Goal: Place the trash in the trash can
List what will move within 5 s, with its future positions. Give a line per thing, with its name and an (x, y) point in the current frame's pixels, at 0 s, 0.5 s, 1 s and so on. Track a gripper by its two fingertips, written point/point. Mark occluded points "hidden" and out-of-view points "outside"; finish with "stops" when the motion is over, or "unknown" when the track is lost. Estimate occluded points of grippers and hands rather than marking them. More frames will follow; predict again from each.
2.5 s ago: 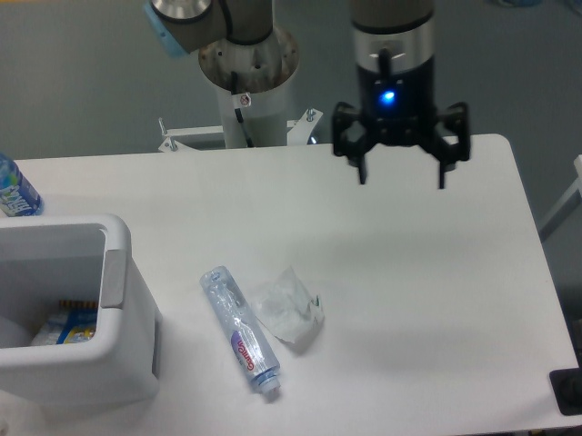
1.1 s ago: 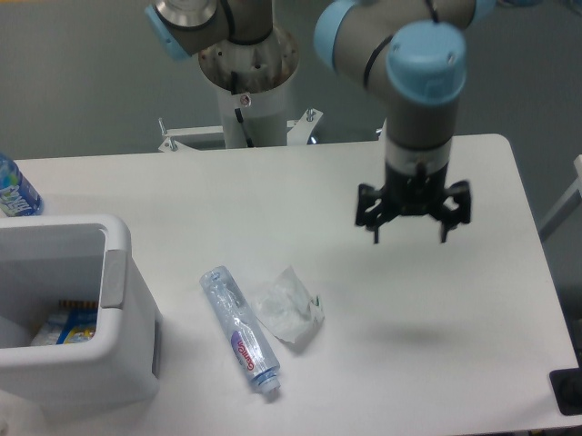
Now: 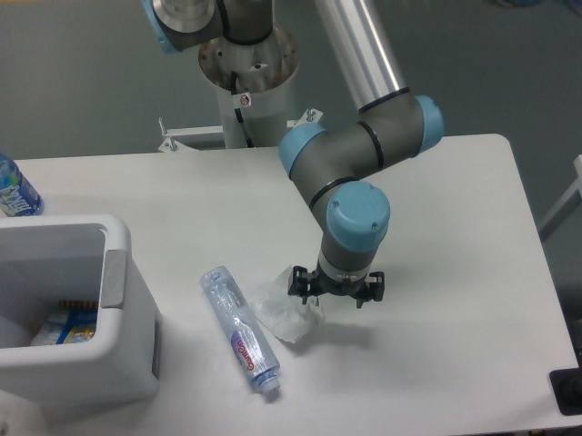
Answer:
crumpled white plastic wrapper: (289, 309) (296, 311) (303, 312) (309, 314) (298, 337) (169, 292) (58, 288) (54, 306) (89, 322) stops
gripper: (363, 302)/(313, 299) (357, 315)/(308, 313) (342, 313)/(342, 313) (350, 320)/(350, 320) (355, 356)/(355, 356) (242, 304)/(242, 304) (53, 284)/(53, 284) (65, 297)/(13, 281) (110, 300)/(28, 280) (309, 299)/(232, 301) (401, 313)/(338, 331)

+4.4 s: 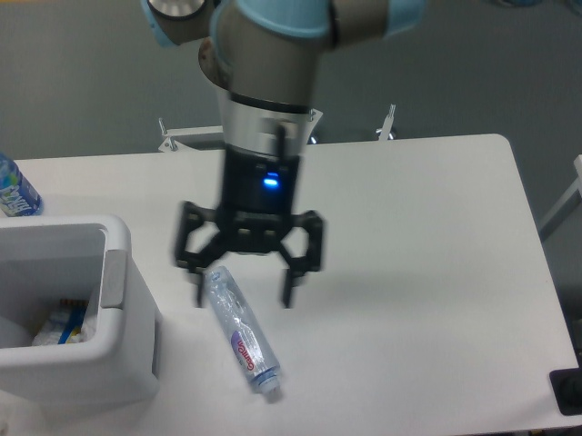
clear plastic bottle: (240, 329) (240, 329) (240, 329) (240, 329) (240, 329) (240, 329) (240, 329) (240, 329) (238, 330) (242, 332) (256, 342)
gripper: (285, 300)/(206, 299) (395, 309)/(332, 325) (409, 334)/(352, 353) (367, 366)/(313, 381) (330, 380)/(278, 393) (313, 383)/(262, 395) (308, 386)/(260, 398) (302, 387)/(264, 397) (294, 390)/(270, 396) (286, 392)/(273, 395) (309, 404)/(300, 406)

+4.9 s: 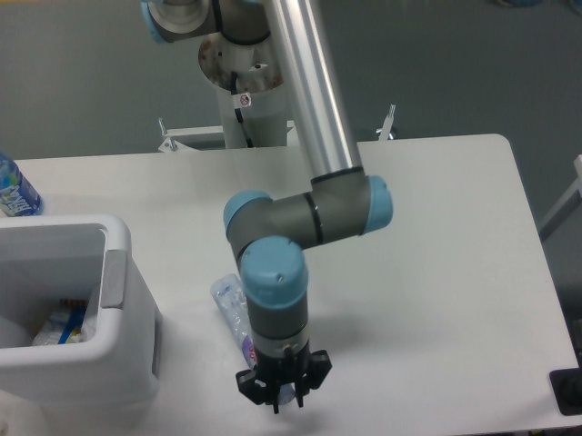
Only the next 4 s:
clear plastic bottle: (251, 337) (276, 359) (278, 346) (218, 308) (93, 283) (15, 294) (47, 302) (37, 302) (33, 302)
gripper: (298, 401)/(287, 404) (322, 413)/(315, 414) (348, 404)/(338, 406) (268, 329)/(256, 330) (117, 322)/(104, 321) (18, 333)/(5, 331) (68, 339)/outside (275, 316)/(185, 331) (432, 236)/(354, 254)

